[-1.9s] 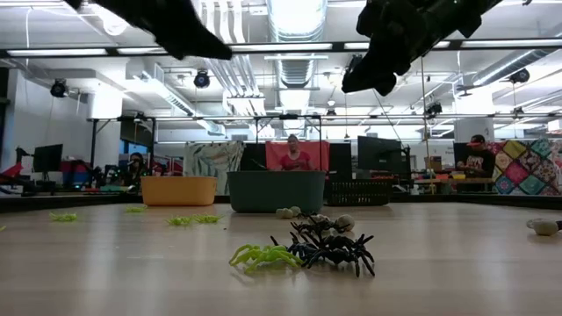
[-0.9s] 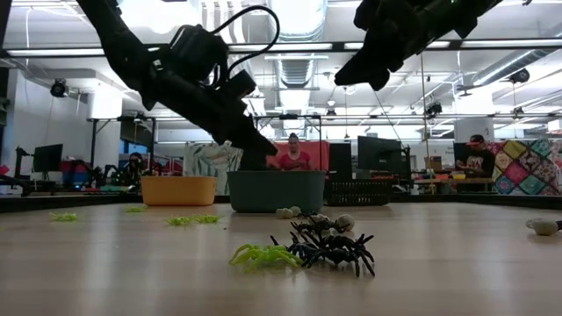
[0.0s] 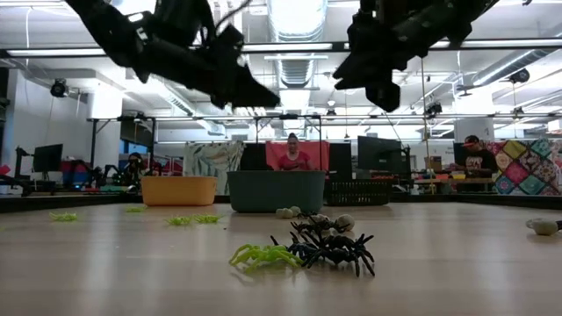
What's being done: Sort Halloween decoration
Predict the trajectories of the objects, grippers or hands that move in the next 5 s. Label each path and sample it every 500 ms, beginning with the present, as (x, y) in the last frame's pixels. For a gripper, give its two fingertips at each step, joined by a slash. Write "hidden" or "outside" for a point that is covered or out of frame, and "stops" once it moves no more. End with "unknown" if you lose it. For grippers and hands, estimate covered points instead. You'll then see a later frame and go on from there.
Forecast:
black toy spider: hidden hidden hidden hidden hidden hidden hidden hidden (488, 170) (422, 109) hidden
robot's left gripper: (275, 103)/(278, 101) (271, 78)/(274, 74) (274, 71)/(277, 67) (274, 70)/(277, 67) (274, 69)/(277, 66) (274, 69)/(277, 66) (274, 69)/(277, 66) (274, 69)/(277, 66) (274, 69)/(277, 66) (274, 68)/(277, 63) (246, 35)/(249, 28)
robot's right gripper: (335, 79)/(336, 86) (451, 150)/(455, 155) (532, 136)/(537, 140) outside/(557, 152) outside outside outside outside (526, 188)/(526, 188) (419, 100)/(419, 100) (325, 39)/(325, 39)

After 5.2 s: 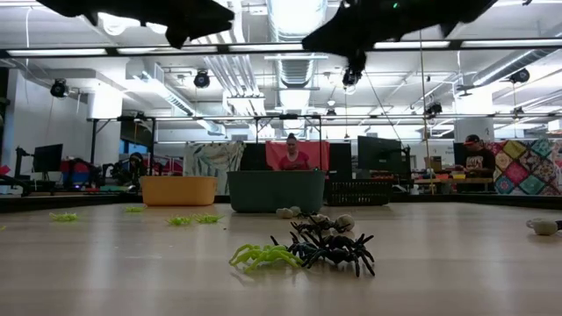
black toy spider: hidden (230, 218) (229, 219) (229, 219) (229, 219) (230, 218) (231, 213) (232, 190) (218, 149) (199, 158) (184, 169)
robot's left gripper: (231, 26)/(233, 18) (226, 68)/(222, 60) (239, 136)/(234, 134) (240, 168)/(238, 172) (237, 200)/(234, 204) (237, 219)/(234, 226) (240, 217)/(239, 218) (248, 199)/(248, 199) (220, 148)/(220, 148) (192, 134)/(192, 134) (183, 176)/(183, 176)
robot's right gripper: (302, 46)/(302, 46) (297, 72)/(297, 73) (304, 61)/(304, 62) (317, 57)/(317, 57) (318, 57)/(318, 57) (319, 59)/(319, 59) (319, 59)/(319, 59) (320, 61)/(320, 61) (321, 64)/(321, 64) (318, 69)/(318, 69) (318, 71)/(318, 71)

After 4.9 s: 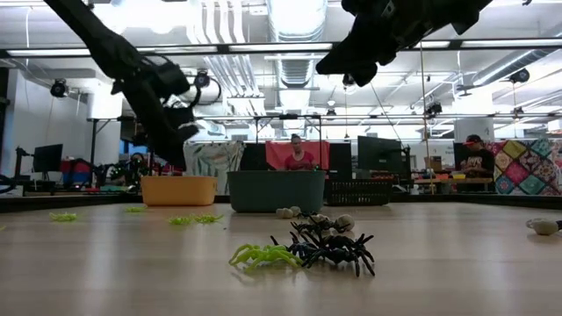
robot's left gripper: (183, 170)/(183, 170) (179, 183)/(182, 184) (188, 171)/(193, 171) (222, 106)/(226, 104) (240, 88)/(244, 85) stops
robot's right gripper: (318, 71)/(318, 71) (318, 71)/(318, 71) (325, 81)/(325, 81) (411, 141)/(411, 141) (560, 163)/(560, 163) outside outside outside outside (552, 209)/(555, 210) (490, 199)/(492, 200)

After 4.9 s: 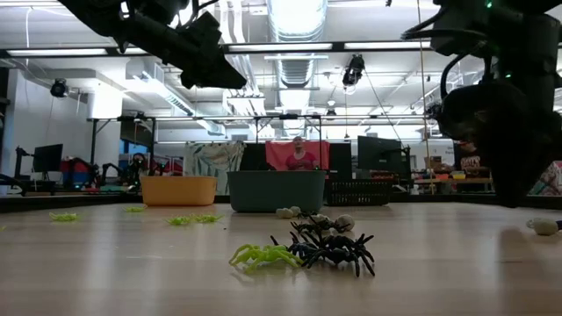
small toy skull: hidden hidden hidden hidden hidden hidden hidden hidden hidden (366, 118) (345, 150)
robot's right gripper: (510, 204)/(512, 205) (458, 184)/(466, 191) (560, 200)/outside outside outside outside outside outside (538, 194)/(539, 194) (363, 113)/(363, 113) (343, 146)/(343, 146)

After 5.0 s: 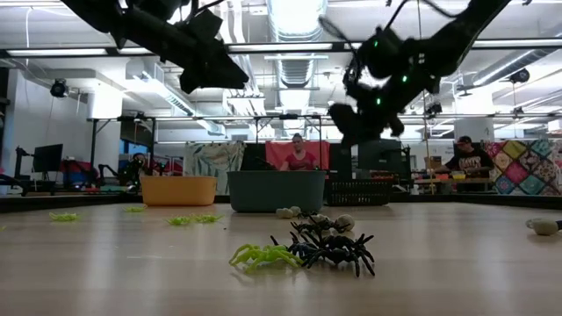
green toy spider: (180, 221) (180, 221) (180, 221) (180, 221) (180, 221) (180, 221) (185, 217) (180, 214) (178, 172) (213, 122) (258, 132)
robot's left gripper: (243, 86)/(247, 81) (239, 95)/(242, 89) (210, 118)/(209, 113) (196, 145)/(191, 145) (190, 182)/(186, 183) (185, 211)/(178, 215) (179, 235)/(172, 240) (171, 239)/(170, 240) (158, 194)/(158, 194) (218, 110)/(218, 110) (256, 133)/(256, 133)
robot's right gripper: (343, 146)/(343, 146) (339, 165)/(345, 165) (329, 131)/(337, 134) (323, 119)/(329, 122) (325, 124)/(331, 127) (325, 124)/(331, 127) (324, 124)/(331, 127) (324, 124)/(331, 127) (327, 115)/(332, 119) (329, 84)/(332, 88) (335, 85)/(338, 88)

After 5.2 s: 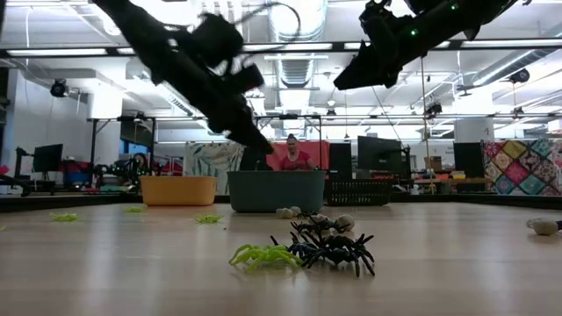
robot's left gripper: (271, 152)/(271, 152) (287, 169)/(287, 169) (284, 158)/(284, 159) (271, 121)/(269, 118) (267, 109)/(263, 105) (233, 78)/(231, 73) (219, 59)/(218, 52) (220, 70)/(218, 63) (216, 76)/(214, 70) (213, 80)/(211, 74) (213, 80)/(211, 74)
robot's right gripper: (335, 85)/(338, 88) (335, 85)/(338, 88) (336, 87)/(339, 90) (332, 73)/(334, 79) (323, 49)/(324, 57) (306, 81)/(307, 88) (321, 143)/(320, 146) (378, 199)/(375, 197) (370, 188)/(368, 186) (321, 191)/(320, 188) (310, 222)/(310, 215)

